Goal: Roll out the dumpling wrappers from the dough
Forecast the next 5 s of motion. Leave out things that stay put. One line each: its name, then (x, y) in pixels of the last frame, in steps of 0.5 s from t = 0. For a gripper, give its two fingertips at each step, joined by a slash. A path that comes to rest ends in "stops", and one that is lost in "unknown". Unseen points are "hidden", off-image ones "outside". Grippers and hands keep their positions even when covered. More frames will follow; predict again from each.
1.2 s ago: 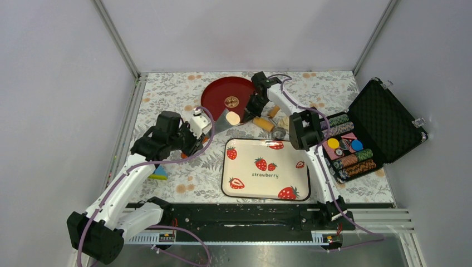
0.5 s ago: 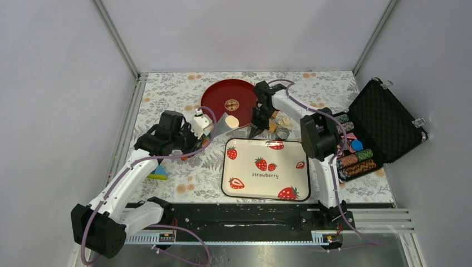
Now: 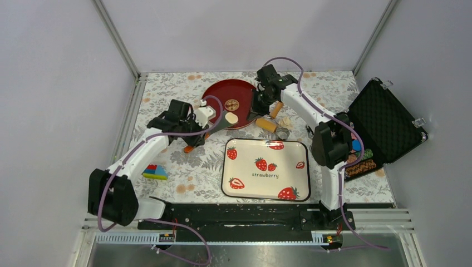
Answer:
metal spatula with orange handle: (210, 132) (215, 119) (212, 116) (212, 115) (211, 114) (208, 114) (203, 112) (196, 114) (196, 125) (195, 135) (195, 142)
round pale dough wrapper: (232, 118) (234, 106) (230, 105) (230, 105) (230, 107) (229, 108) (228, 110) stops
robot's left gripper: (200, 139)/(203, 142) (206, 125)/(209, 128) (205, 122)/(208, 124) (204, 120)/(208, 122) (203, 119)/(206, 122) (199, 118)/(202, 121) (195, 118)/(199, 121) (187, 117)/(190, 120) (190, 134)/(194, 135) (191, 146)/(195, 146) (183, 144)/(197, 144)
robot's right gripper: (247, 119)/(247, 119) (227, 100)/(227, 100) (228, 108)/(228, 108) (229, 107)/(229, 107) (229, 110)/(229, 110) (228, 111)/(228, 111) (226, 113)/(226, 113) (229, 112)/(229, 112) (249, 113)/(258, 117) (276, 143)/(292, 148) (281, 148)/(300, 152)

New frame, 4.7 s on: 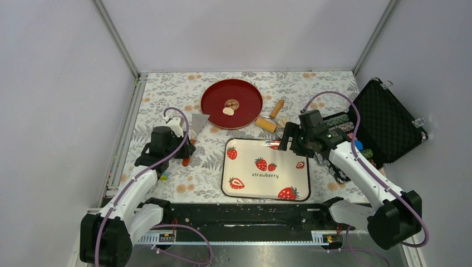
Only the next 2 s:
metal spatula with orange handle: (195, 139) (196, 145) (196, 149) stops
robot's left gripper: (190, 147)/(194, 147) (179, 141)/(198, 140) (163, 136)/(181, 129) (155, 135)/(173, 129) (165, 132)/(185, 130)
robot's right gripper: (279, 148)/(296, 152) (282, 147)/(302, 152) (302, 141)/(323, 147) (312, 147)/(331, 150) (317, 128)/(337, 133)

